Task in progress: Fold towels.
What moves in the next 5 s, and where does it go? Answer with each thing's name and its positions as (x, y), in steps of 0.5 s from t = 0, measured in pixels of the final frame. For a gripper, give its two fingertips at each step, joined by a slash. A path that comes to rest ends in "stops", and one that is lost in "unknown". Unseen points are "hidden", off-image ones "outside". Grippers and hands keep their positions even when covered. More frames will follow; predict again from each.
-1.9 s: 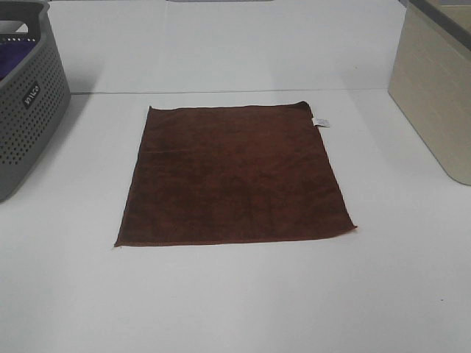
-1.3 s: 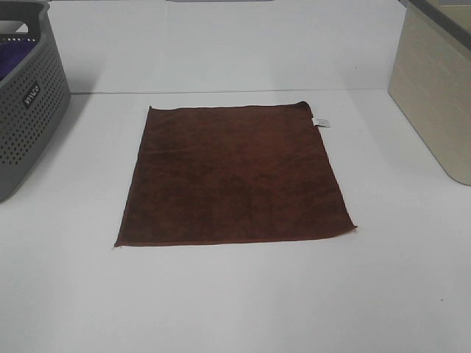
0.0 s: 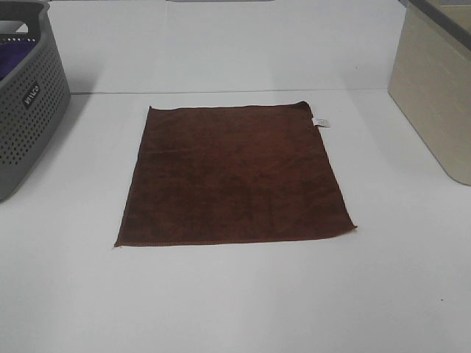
left gripper: outside outside outside outside outside outside (34, 121)/(9, 152) (107, 154)/(76, 185) (137, 185)/(108, 215) (142, 193)/(113, 222) (170, 204)/(142, 226)
right gripper: outside outside outside outside outside outside (432, 96)/(462, 118) (357, 158)/(400, 177) (349, 182)/(385, 204) (346, 196)/(378, 221) (319, 200)/(347, 220)

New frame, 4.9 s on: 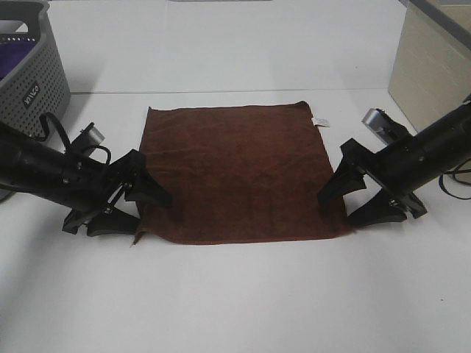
brown towel: (235, 176) (235, 175) (234, 174) (233, 207) (228, 189) (225, 173) (226, 171) (226, 172) (227, 172) (228, 172) (201, 163)
left gripper: (171, 201)/(141, 227) (165, 217)/(153, 224) (153, 222)/(146, 227) (136, 257)/(125, 264) (143, 195)/(133, 200) (150, 144)/(142, 148) (161, 140)/(141, 148) (157, 143)/(120, 158) (152, 152)/(118, 166) (154, 162)/(137, 169) (130, 145)/(123, 148)
right gripper: (319, 199)/(349, 221) (320, 209)/(336, 214) (332, 217)/(341, 221) (350, 250)/(358, 255) (329, 188)/(336, 192) (311, 138)/(316, 142) (301, 142)/(317, 148) (299, 143)/(338, 154) (302, 144)/(353, 157) (305, 145)/(357, 158) (308, 147)/(360, 158)

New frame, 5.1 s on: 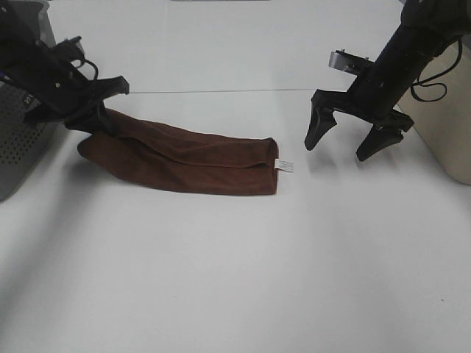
brown towel: (183, 157) (208, 158) (222, 162) (229, 161) stops
left gripper: (113, 130)/(107, 133) (192, 108)/(186, 112) (251, 132)/(242, 136) (242, 99)/(201, 108) (195, 83)/(149, 93) (186, 82)/(141, 92) (180, 74)/(135, 79) (101, 19)/(46, 15) outside outside outside
right gripper: (308, 148)/(360, 158) (308, 148)/(360, 158) (308, 148)/(360, 158) (281, 127)/(326, 150) (229, 102)/(258, 140) (243, 121)/(270, 156) (269, 100)/(300, 129) (343, 31)/(398, 47) (440, 69)/(462, 89) outside outside

